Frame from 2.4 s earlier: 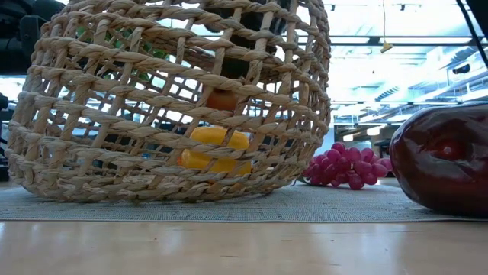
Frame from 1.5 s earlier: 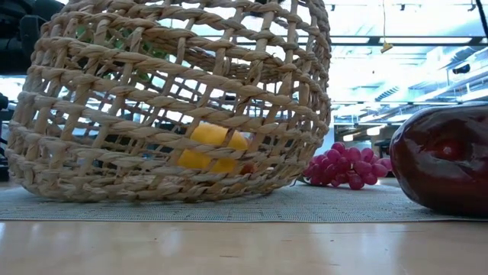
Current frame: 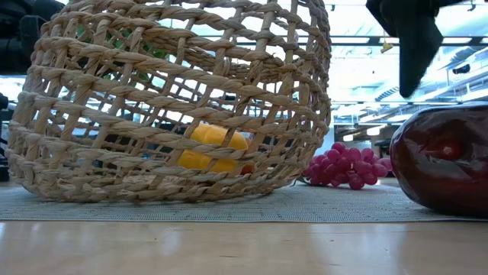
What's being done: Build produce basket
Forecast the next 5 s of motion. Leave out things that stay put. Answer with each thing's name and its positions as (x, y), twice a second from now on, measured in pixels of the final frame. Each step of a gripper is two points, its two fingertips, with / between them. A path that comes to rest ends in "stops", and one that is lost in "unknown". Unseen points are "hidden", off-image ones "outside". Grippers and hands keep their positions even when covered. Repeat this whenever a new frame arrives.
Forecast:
dark red apple: (451, 160) (450, 158) (448, 156) (437, 127) (424, 70) hidden hidden hidden hidden hidden hidden
right gripper: (405, 98)/(486, 99) (397, 120)/(486, 123) (388, 142)/(486, 147) (372, 123)/(477, 131) (361, 72)/(451, 69) outside outside outside outside outside outside

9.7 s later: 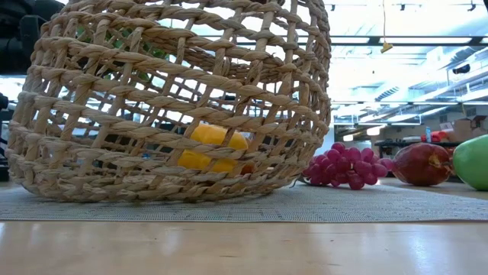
dark red apple: hidden hidden (268, 128) (246, 138) (243, 138) (244, 138) stops
yellow bell pepper: (213, 150) (211, 150) (210, 150) (201, 150) stops
right gripper: outside outside (239, 88)/(291, 105) (271, 40)/(298, 41) (315, 44)/(334, 40) (335, 105)/(356, 102) (335, 128)/(353, 126) (333, 112)/(355, 115) (329, 120)/(353, 124) (331, 148)/(358, 153) (335, 161)/(362, 165)

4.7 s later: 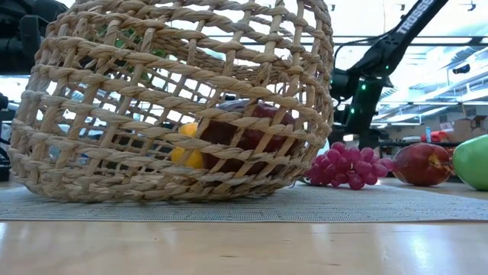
bright red apple: hidden hidden (347, 143) (329, 95) (324, 49) (319, 10) (315, 1) hidden hidden hidden hidden
right gripper: (334, 159)/(364, 164) (335, 163)/(360, 166) (332, 144)/(356, 145) (318, 93)/(335, 99) (310, 53)/(330, 59) (303, 17)/(325, 23) (299, 2)/(319, 5) outside outside outside outside

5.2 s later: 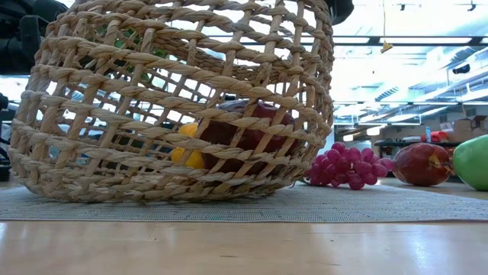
bright red apple: hidden hidden (258, 0) (257, 4) (253, 19) (242, 37) (214, 51) (190, 66) (178, 94) (159, 133) (162, 145)
right gripper: outside outside outside (246, 0)/(267, 2) (241, 8)/(263, 14) (227, 23)/(252, 32) (198, 37)/(228, 44) (176, 57)/(206, 61) (171, 83)/(200, 83) (165, 99)/(200, 97) (177, 63)/(206, 74)

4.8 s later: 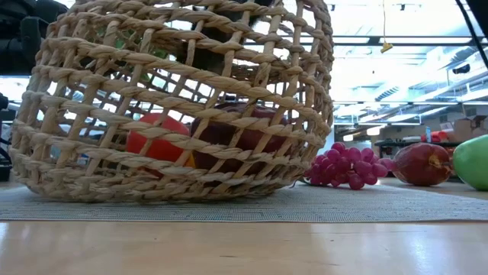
bright red apple: (158, 144) (170, 148) stops
small green fruit: hidden hidden hidden hidden hidden hidden hidden hidden (345, 146) (330, 76) hidden
right gripper: (177, 63)/(206, 74) outside outside (313, 71)/(331, 76) (322, 116)/(343, 121) (328, 144)/(351, 148) (332, 153)/(356, 156) (335, 162)/(360, 164) (332, 143)/(355, 147) (318, 72)/(335, 70) outside

